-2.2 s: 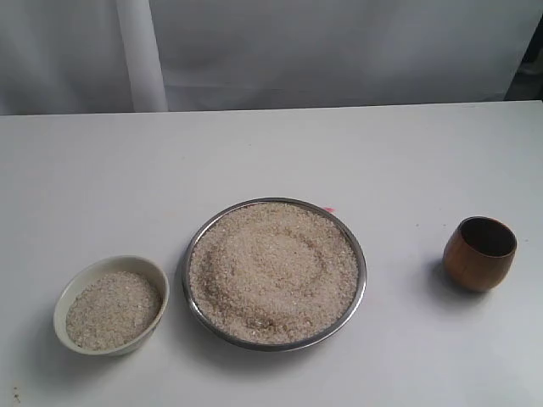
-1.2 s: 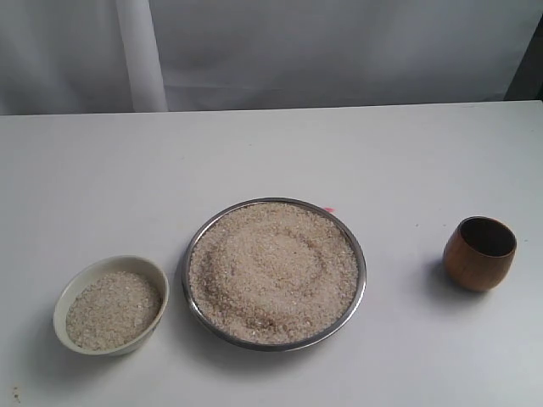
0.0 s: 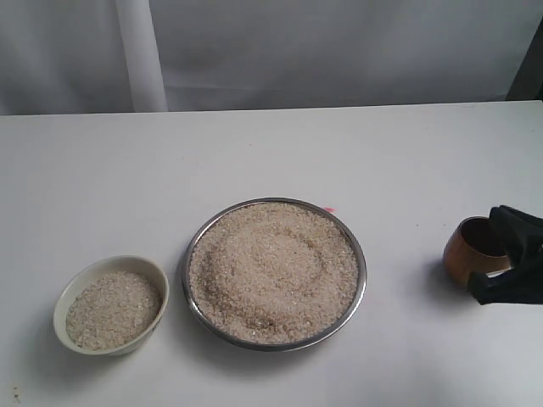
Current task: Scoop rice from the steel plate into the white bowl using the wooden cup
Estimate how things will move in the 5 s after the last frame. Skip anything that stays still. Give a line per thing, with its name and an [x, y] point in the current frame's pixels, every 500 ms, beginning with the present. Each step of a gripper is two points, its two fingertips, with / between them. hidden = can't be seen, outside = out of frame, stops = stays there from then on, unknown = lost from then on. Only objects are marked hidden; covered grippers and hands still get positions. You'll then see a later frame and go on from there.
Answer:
wooden cup: [479, 254] [479, 254] [479, 254] [479, 254] [479, 254] [479, 254] [479, 254] [479, 254] [479, 254] [477, 252] [469, 248]
robot's right gripper: [500, 214]/[500, 214] [502, 264]/[502, 264] [502, 288]/[502, 288] [465, 306]/[539, 287] [461, 294]/outside [464, 266]/outside [445, 253]/[527, 247] [429, 248]/[505, 242] [430, 244]/[501, 237] [432, 246]/[493, 240] [435, 246]/[490, 240]

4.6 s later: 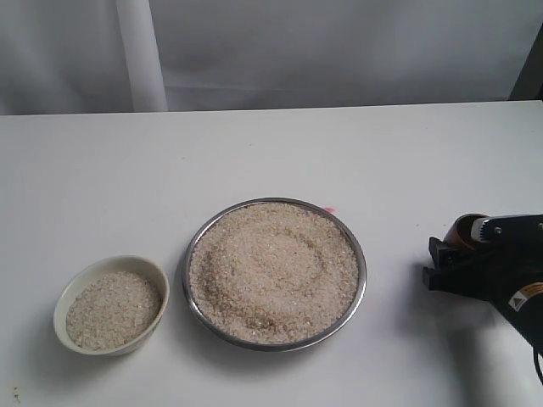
wooden cup: [476, 251] [468, 247] [453, 219] [438, 181] hidden [324, 168] [304, 189] [299, 205] [297, 215] hidden hidden
robot's right gripper: [435, 246]/[490, 240] [432, 247]/[486, 240] [421, 241]/[474, 223] [395, 181]/[431, 122] [372, 165]/[356, 100] [343, 187]/[312, 141] [326, 204]/[292, 163] [320, 220]/[286, 179] [323, 237]/[288, 198] [318, 250]/[282, 210] [304, 265]/[272, 220]

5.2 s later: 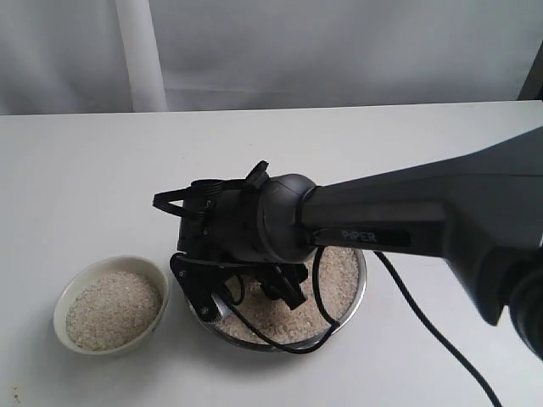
wooden cup: hidden hidden [273, 258] [273, 256] [266, 245] [269, 226] [274, 219] hidden [104, 218] [97, 223] [95, 224]
robot's right gripper: [289, 272]/[258, 226] [287, 281]/[257, 234] [283, 297]/[262, 245] [278, 301]/[266, 248] [274, 286]/[270, 229] [257, 271]/[271, 212] [256, 258]/[270, 198] [141, 221]/[144, 152] [114, 242]/[84, 183] [118, 237]/[70, 190] [119, 234]/[63, 195]

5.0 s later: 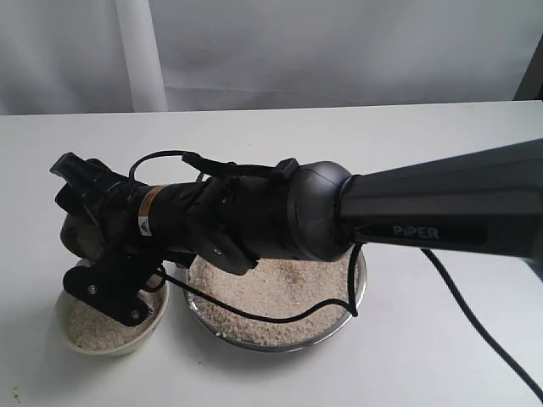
wooden cup: [95, 224] [92, 225] [88, 225] [80, 220] [73, 213] [66, 203] [68, 196] [78, 196] [88, 197] hidden hidden
robot's right gripper: [119, 234]/[63, 195] [124, 246]/[64, 219] [107, 237]/[44, 212] [90, 225]/[25, 203] [82, 217]/[15, 199] [71, 207]/[4, 189] [75, 194]/[8, 176] [73, 191]/[6, 175] [78, 193]/[23, 154] [200, 212]/[187, 150] [301, 196]/[283, 137]

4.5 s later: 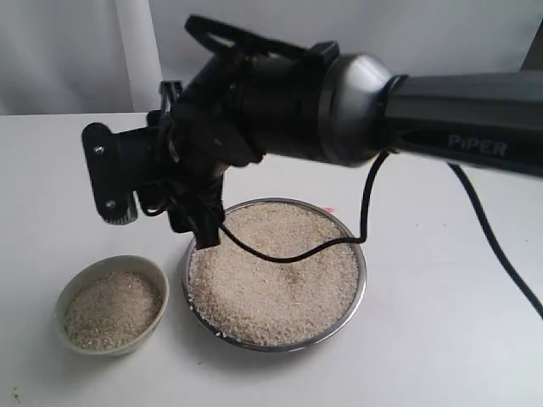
wooden cup: hidden hidden [329, 197] [324, 212] [315, 222] [301, 235] [290, 242] [277, 249] [268, 251] [261, 250] [261, 249]
robot's right gripper: [187, 212]/[174, 149] [300, 197]/[282, 137] [350, 212]/[323, 162] [343, 232]/[313, 189] [339, 237]/[308, 196] [318, 247]/[286, 207] [310, 256]/[278, 214] [294, 270]/[265, 225] [284, 277]/[257, 230] [272, 288]/[251, 236] [269, 287]/[257, 235]

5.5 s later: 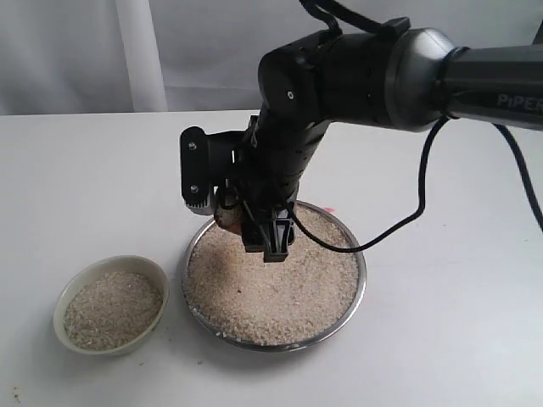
wooden cup: [252, 207] [236, 212] [170, 193] hidden hidden [134, 216] [128, 206] [116, 217] [120, 216] hidden hidden
robot's right gripper: [256, 248]/[250, 192] [241, 257]/[233, 200] [183, 230]/[160, 170] [167, 255]/[125, 207] [172, 242]/[124, 203] [157, 226]/[99, 193] [160, 213]/[98, 184] [151, 220]/[86, 193] [150, 223]/[87, 190] [246, 174]/[228, 111] [324, 187]/[298, 140]

